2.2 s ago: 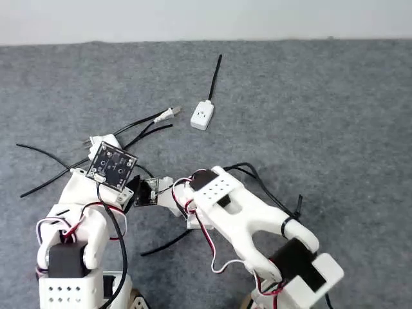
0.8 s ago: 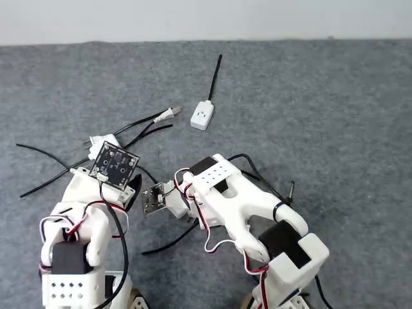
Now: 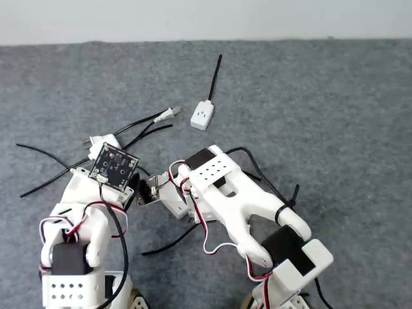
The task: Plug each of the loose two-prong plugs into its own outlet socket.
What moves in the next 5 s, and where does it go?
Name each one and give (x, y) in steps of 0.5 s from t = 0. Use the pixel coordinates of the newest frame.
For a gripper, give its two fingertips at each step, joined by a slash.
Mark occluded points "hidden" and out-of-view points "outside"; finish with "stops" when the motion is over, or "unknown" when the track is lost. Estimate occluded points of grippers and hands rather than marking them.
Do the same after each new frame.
white two-prong plug with black cord: (200, 216) (199, 216) (198, 215) (197, 214) (198, 214) (198, 214) (196, 218) (192, 218) (187, 216) stops
left gripper: (111, 164)/(138, 173) (113, 164)/(141, 173) (116, 164)/(144, 174) (118, 164)/(147, 175) (123, 166)/(151, 178) (125, 167)/(153, 179) (127, 166)/(155, 178) (125, 165)/(152, 177) (118, 164)/(145, 176) (100, 162)/(129, 169) (97, 162)/(126, 169)
right gripper: (207, 220)/(204, 211) (206, 219)/(203, 210) (205, 218)/(202, 209) (204, 218)/(202, 209) (205, 217)/(202, 208) (205, 217)/(202, 208) (203, 221)/(201, 212) (200, 221)/(197, 212) (194, 219)/(192, 210) stops

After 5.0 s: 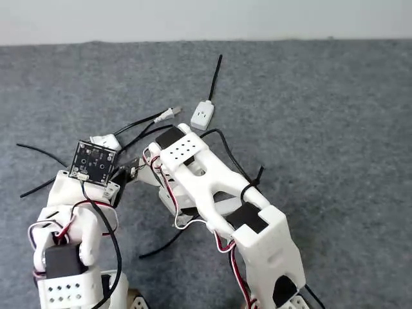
white two-prong plug with black cord: (187, 219) hidden hidden hidden hidden hidden hidden (182, 176) hidden hidden hidden
left gripper: (97, 162)/(126, 169) (88, 162)/(118, 167) (82, 162)/(113, 166) (82, 162)/(113, 166) (82, 162)/(113, 166) (85, 161)/(116, 166) (96, 153)/(132, 162) (110, 135)/(152, 148) (113, 118)/(156, 132) (115, 115)/(158, 130) (119, 120)/(164, 136)
right gripper: (193, 220)/(190, 211) (194, 222)/(190, 213) (194, 222)/(190, 213) (193, 220)/(189, 211) (192, 218)/(189, 209) (190, 209)/(188, 200) (187, 190)/(187, 181) (183, 175)/(186, 166) (179, 162)/(183, 154) (177, 158)/(182, 150) (177, 159)/(181, 150)

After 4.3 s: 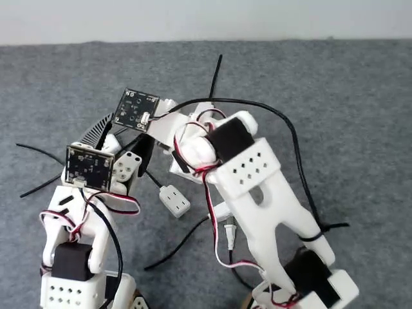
left gripper: (113, 113)/(156, 127) (118, 118)/(161, 133) (122, 123)/(167, 139) (123, 127)/(167, 142) (125, 132)/(164, 145) (129, 141)/(167, 151) (114, 133)/(153, 138) (106, 129)/(145, 133) (104, 129)/(143, 133) stops
right gripper: (178, 158)/(182, 150) (177, 159)/(182, 150) (177, 159)/(181, 151) (178, 160)/(183, 151) (181, 162)/(186, 152) (183, 166)/(191, 153) (201, 173)/(214, 160) (215, 189)/(230, 176) (227, 209)/(242, 198) (233, 221)/(249, 210) (236, 226)/(251, 215)

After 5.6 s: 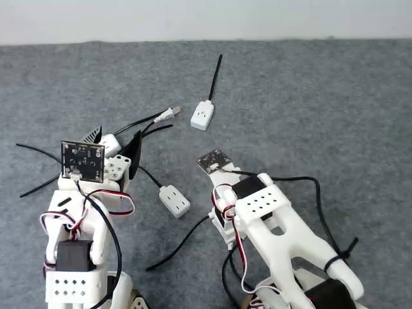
white outlet socket with black cord: (226, 208) (226, 208) (226, 208) (225, 207) (224, 207) (223, 206) (215, 201) (203, 194) stops
white two-prong plug with black cord: hidden (248, 229) (248, 229) hidden hidden hidden hidden (229, 173) hidden hidden hidden
left gripper: (101, 126)/(140, 130) (101, 126)/(140, 130) (101, 126)/(140, 130) (101, 126)/(140, 130) (101, 126)/(140, 130) (101, 126)/(140, 130) (101, 126)/(140, 130) (114, 129)/(152, 135) (132, 132)/(170, 142) (150, 135)/(187, 151) (158, 135)/(194, 156)
right gripper: (239, 232)/(254, 222) (240, 229)/(256, 221) (241, 229)/(256, 221) (241, 228)/(253, 221) (240, 226)/(250, 221) (240, 222)/(249, 218) (237, 206)/(246, 202) (229, 182)/(237, 176) (226, 178)/(233, 171) (218, 178)/(224, 169) (213, 181)/(218, 173)

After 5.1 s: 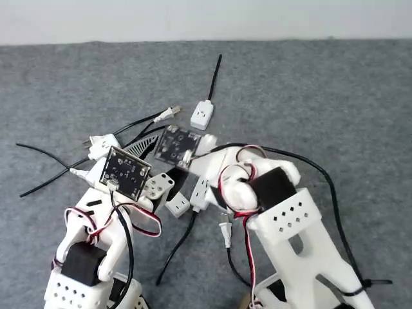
left gripper: (159, 135)/(194, 156) (150, 136)/(186, 153) (154, 142)/(188, 160) (117, 139)/(153, 147) (81, 137)/(118, 135) (52, 135)/(90, 126) (54, 136)/(91, 128) stops
right gripper: (212, 182)/(217, 174) (207, 183)/(210, 174) (210, 183)/(215, 174) (205, 185)/(208, 175) (200, 187)/(201, 177) (195, 189)/(194, 179) (192, 191)/(190, 182) (190, 194)/(186, 185) (190, 197)/(186, 188) (191, 198)/(187, 190) (194, 196)/(190, 187)

